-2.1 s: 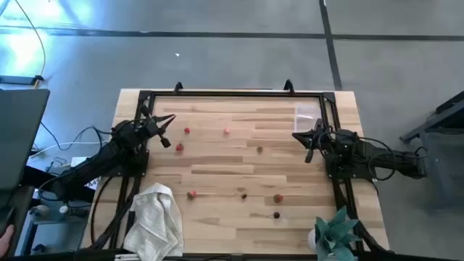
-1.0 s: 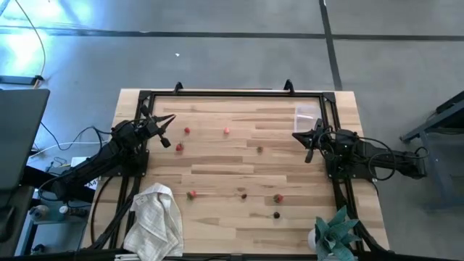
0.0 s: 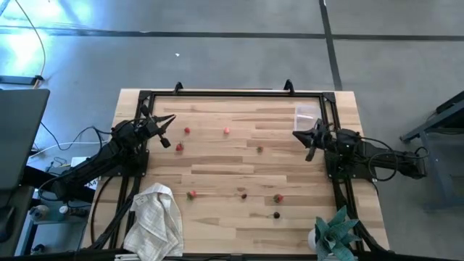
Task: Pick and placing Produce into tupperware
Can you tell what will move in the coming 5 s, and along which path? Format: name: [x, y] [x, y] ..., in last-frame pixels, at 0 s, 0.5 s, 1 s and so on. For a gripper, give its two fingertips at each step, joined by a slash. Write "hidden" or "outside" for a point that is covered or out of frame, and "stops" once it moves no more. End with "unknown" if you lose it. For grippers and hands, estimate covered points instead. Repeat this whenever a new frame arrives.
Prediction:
clear plastic container: [307, 122] [307, 122] [307, 122] [307, 122] [307, 122] [307, 122] [307, 122] [307, 122] [307, 122] [304, 123] [295, 123]
robot's left gripper: [176, 116]/[176, 117] [164, 110]/[165, 111] [144, 106]/[145, 108] [188, 106]/[188, 108] [186, 106]/[186, 108] [179, 109]/[179, 110] stops
robot's right gripper: [292, 132]/[292, 132] [312, 116]/[312, 116] [323, 113]/[323, 113] [332, 93]/[332, 93] [322, 100]/[322, 100] [310, 99]/[310, 99] [299, 113]/[299, 113] [299, 118]/[299, 118] [300, 123]/[300, 123] [294, 125]/[294, 125] [283, 128]/[283, 128]

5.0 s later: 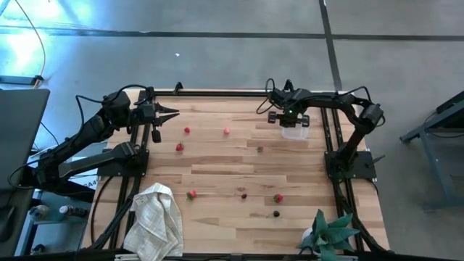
clear plastic container: [295, 123] [283, 124] [272, 124] [270, 124] [270, 124] [266, 126] [255, 131] [247, 134] [241, 137] stops
robot's right gripper: [283, 128]/[283, 128] [270, 127]/[270, 127] [256, 125]/[256, 125] [253, 111]/[253, 111] [288, 109]/[288, 109] [288, 116]/[288, 116] [273, 124]/[273, 124] [262, 134]/[262, 134] [258, 137]/[258, 137] [253, 119]/[253, 119] [245, 117]/[245, 117]

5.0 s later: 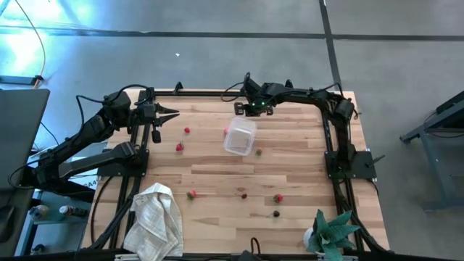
clear plastic container: [240, 137] [238, 146] [237, 152] [235, 158] [233, 163] stops
robot's left gripper: [180, 112]/[180, 114] [180, 112]/[180, 114] [180, 112]/[180, 114] [180, 112]/[180, 114] [180, 112]/[180, 114] [180, 112]/[180, 114] [180, 112]/[180, 114] [179, 112]/[179, 114] [171, 131]/[171, 133] [172, 135]/[171, 137] [172, 131]/[172, 133]
robot's right gripper: [245, 117]/[245, 117] [241, 127]/[241, 127] [236, 138]/[236, 138] [232, 144]/[232, 144] [232, 143]/[232, 143] [232, 145]/[232, 145] [226, 143]/[226, 143] [247, 114]/[247, 114] [276, 142]/[276, 142] [294, 153]/[294, 153] [307, 159]/[307, 159]

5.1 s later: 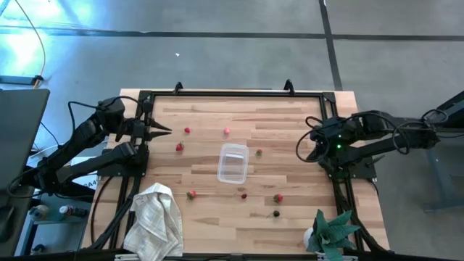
large red strawberry: [278, 198] [278, 198] [278, 198] [278, 198] [278, 198] [278, 198] hidden hidden hidden hidden [248, 180]
robot's right gripper: [307, 161]/[307, 161] [292, 185]/[292, 184] [288, 200]/[286, 193] [286, 197]/[284, 191] [285, 201]/[283, 194] [282, 202]/[279, 193] [280, 203]/[277, 194] [278, 202]/[275, 193] [278, 199]/[276, 192] [277, 199]/[275, 192] [256, 192]/[254, 185]

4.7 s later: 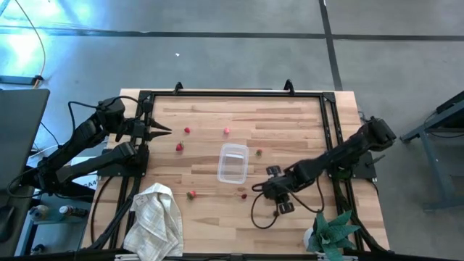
large red strawberry: hidden [248, 180] hidden hidden hidden hidden hidden hidden hidden hidden [232, 152]
robot's right gripper: [271, 199]/[269, 192] [238, 170]/[238, 162] [228, 138]/[230, 132] [231, 156]/[231, 151] [227, 161]/[229, 156] [228, 161]/[229, 155] [228, 164]/[230, 157] [229, 159]/[231, 152] [229, 158]/[232, 151] [230, 156]/[233, 149] [237, 148]/[239, 141]

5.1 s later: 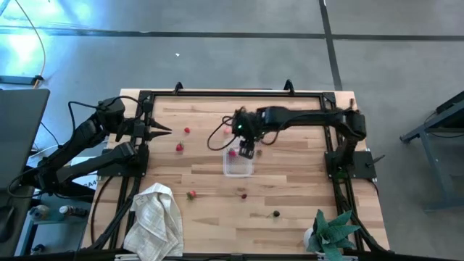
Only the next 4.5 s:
robot's right gripper: [241, 145]/[243, 138] [260, 144]/[261, 136] [264, 150]/[266, 143] [265, 153]/[267, 147] [264, 155]/[264, 148] [263, 154]/[263, 147] [261, 155]/[260, 148] [257, 154]/[255, 147] stops

